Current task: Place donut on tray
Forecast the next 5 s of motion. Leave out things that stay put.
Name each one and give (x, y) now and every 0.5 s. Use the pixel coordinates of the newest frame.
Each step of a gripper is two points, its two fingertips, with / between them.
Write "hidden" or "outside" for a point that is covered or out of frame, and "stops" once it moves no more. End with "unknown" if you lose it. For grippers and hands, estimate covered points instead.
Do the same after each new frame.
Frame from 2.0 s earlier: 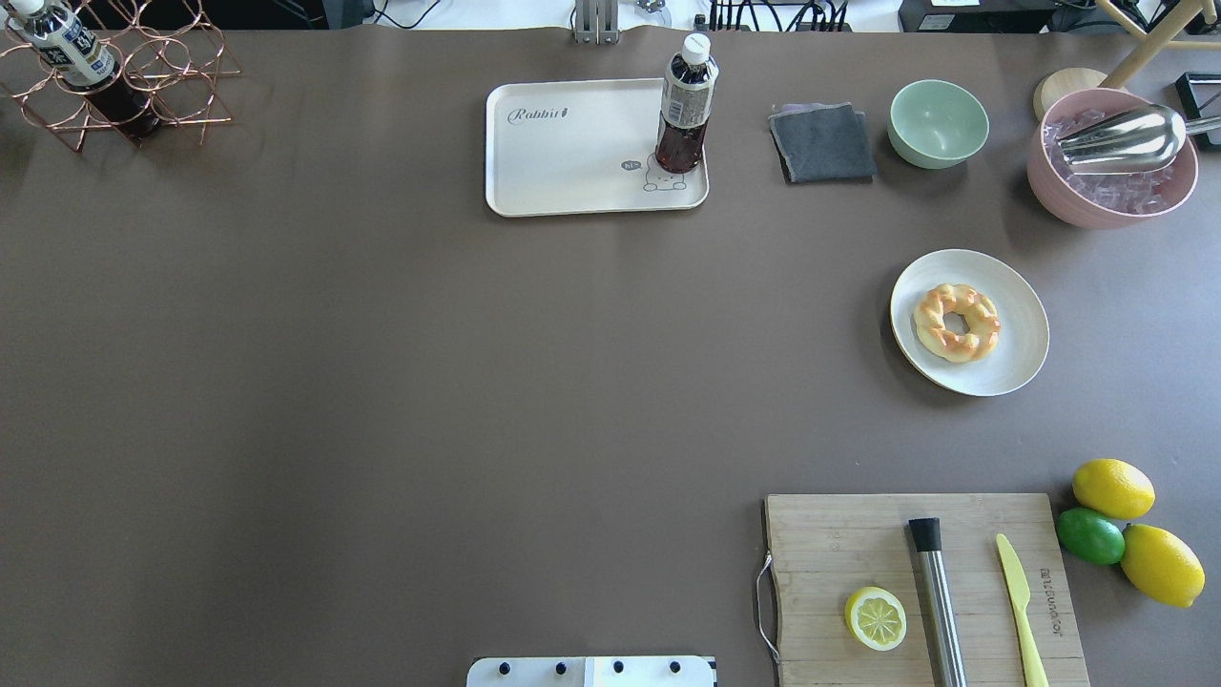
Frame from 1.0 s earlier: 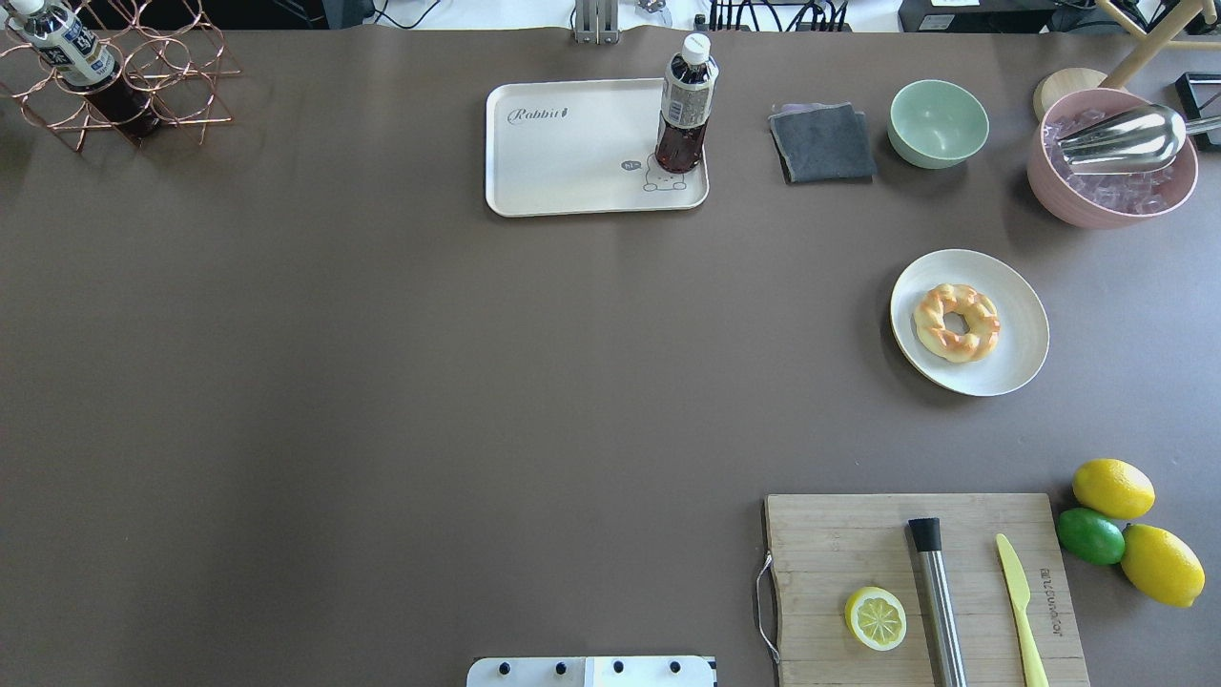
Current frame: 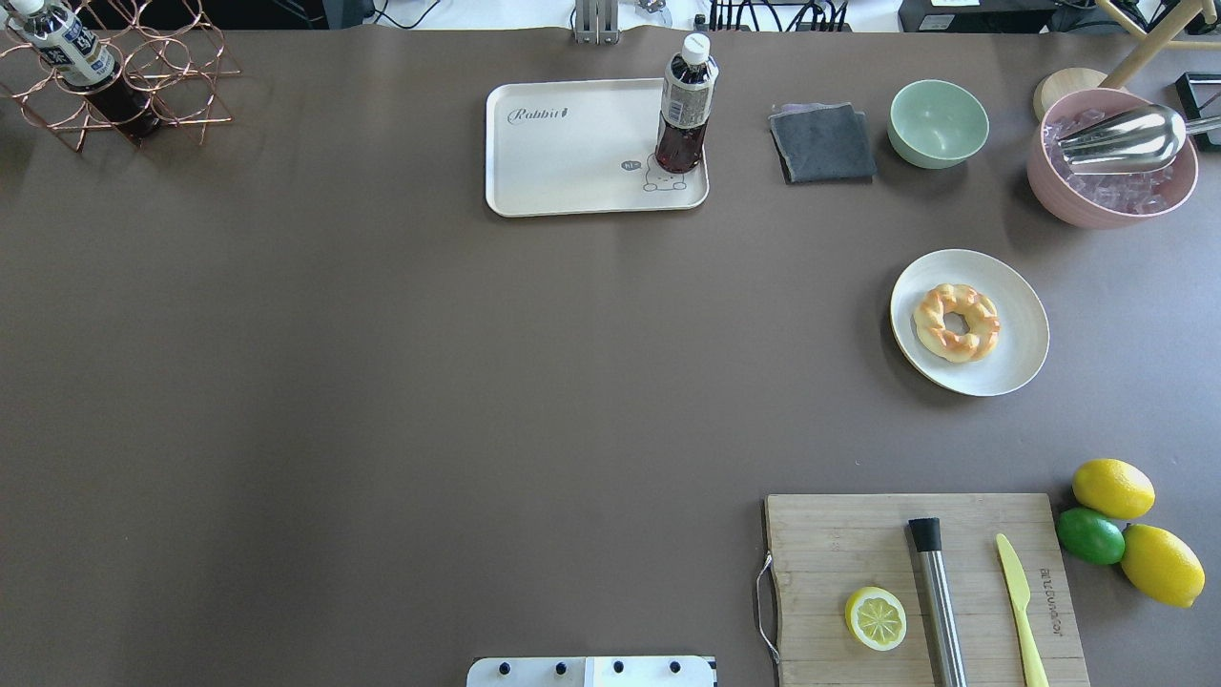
white round plate: (969, 322) (969, 322) (969, 322) (969, 322) (968, 322) (965, 322) (963, 322) (935, 315) (882, 299) (823, 285) (727, 278)
golden twisted donut: (956, 322) (956, 322) (956, 322) (956, 322) (955, 322) (953, 322) (951, 322) (923, 314) (870, 296) (810, 280) (720, 273)
robot's left gripper: outside outside outside outside outside outside outside outside outside outside (144, 270)/(223, 259)
robot's right gripper: outside outside outside (1126, 316)/(1192, 304) (1037, 304)/(1095, 303) (1014, 312)/(1064, 314) (1019, 317)/(1053, 318) (1016, 303)/(1018, 303) (972, 281)/(973, 281) (911, 294)/(912, 295) (813, 276)/(815, 276)

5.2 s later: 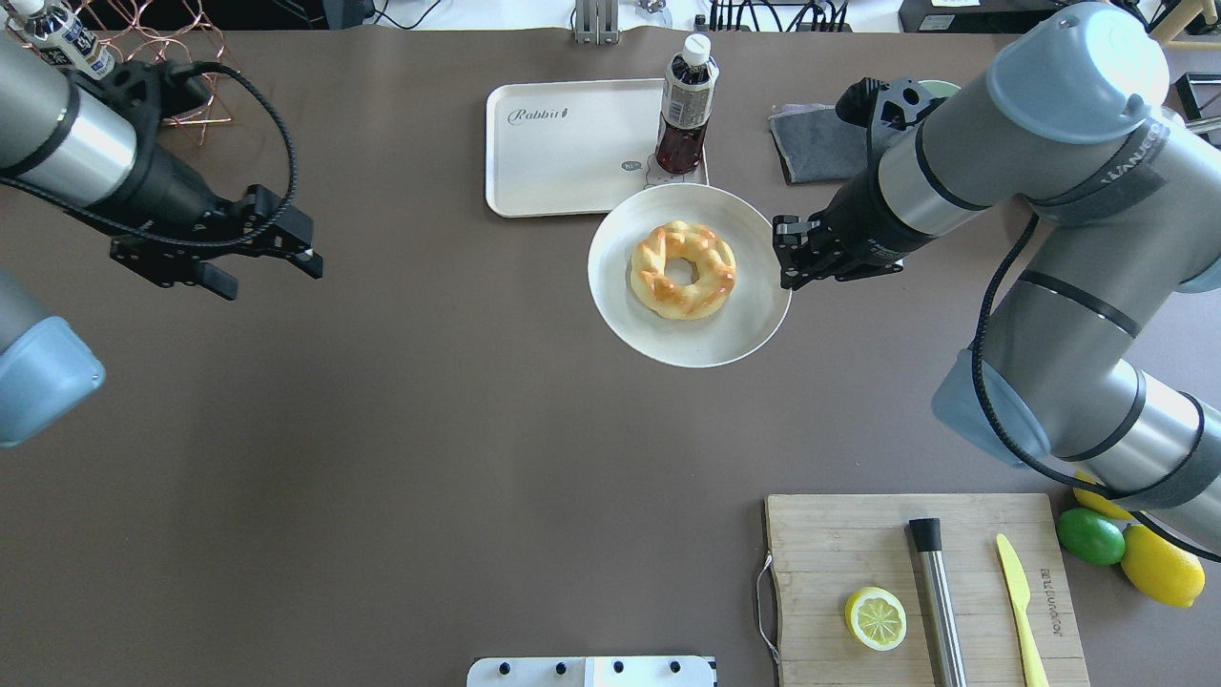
white round plate: (689, 275) (646, 304) (617, 329) (604, 340) (592, 341) (589, 343) (569, 295) (563, 231) (563, 166) (560, 140) (556, 137)
golden twisted donut: (683, 271) (640, 299) (611, 322) (598, 332) (587, 333) (583, 333) (579, 275) (574, 211) (568, 148) (566, 121) (562, 118)
robot's left gripper: (234, 290)/(314, 270) (389, 330)/(472, 301) (438, 348)/(519, 318) (456, 355)/(520, 330) (472, 353)/(510, 338) (489, 346)/(493, 344) (476, 320)/(480, 318) (465, 228)/(469, 226) (484, 184)/(487, 182) (501, 170)/(503, 168) (496, 171)/(499, 169)
robot's right gripper: (785, 280)/(787, 280) (739, 310)/(740, 310) (720, 337)/(722, 338) (709, 349)/(711, 350) (696, 347)/(698, 348) (688, 345)/(690, 346) (677, 320)/(726, 330) (727, 308)/(811, 322) (859, 295)/(941, 296) (1008, 295)/(1091, 286) (1042, 295)/(1124, 284)

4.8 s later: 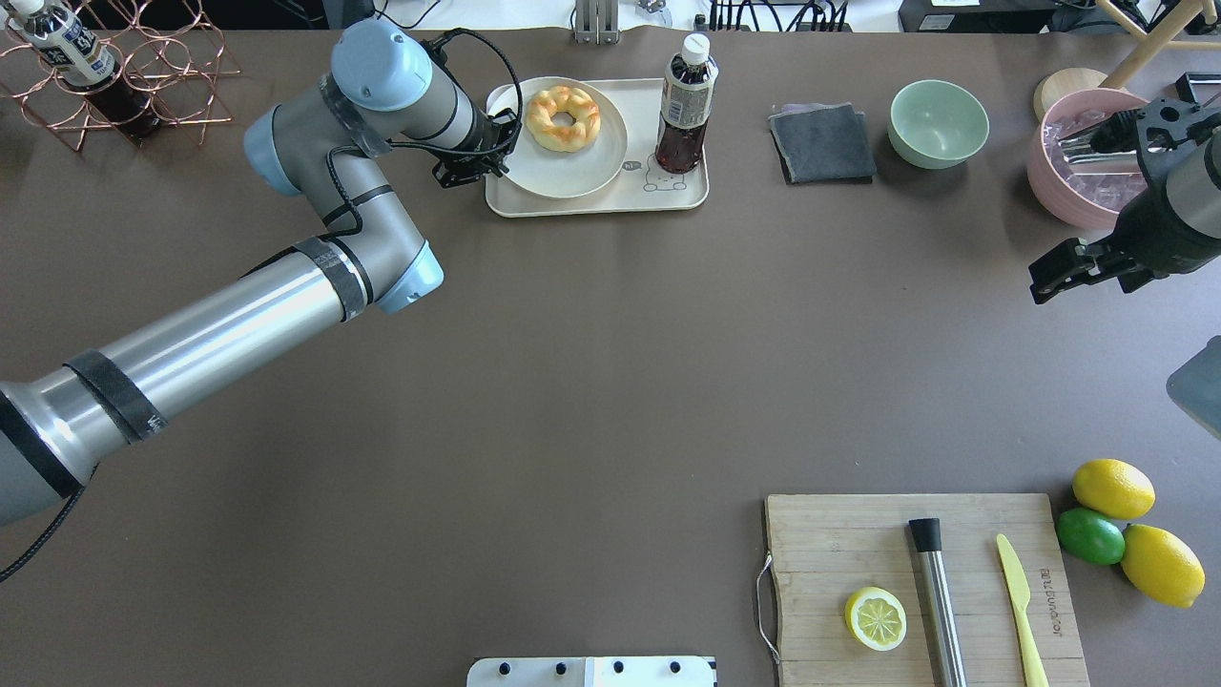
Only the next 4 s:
robot's left gripper: (498, 171)/(500, 169) (496, 172)/(500, 169) (487, 166)/(534, 132) (328, 167)/(393, 138) outside/(81, 173) outside outside outside outside
robot's right gripper: (1037, 296)/(1118, 285) (1046, 292)/(1127, 282) (1057, 283)/(1139, 273) (1125, 260)/(1206, 248) (1207, 250)/outside outside outside outside outside

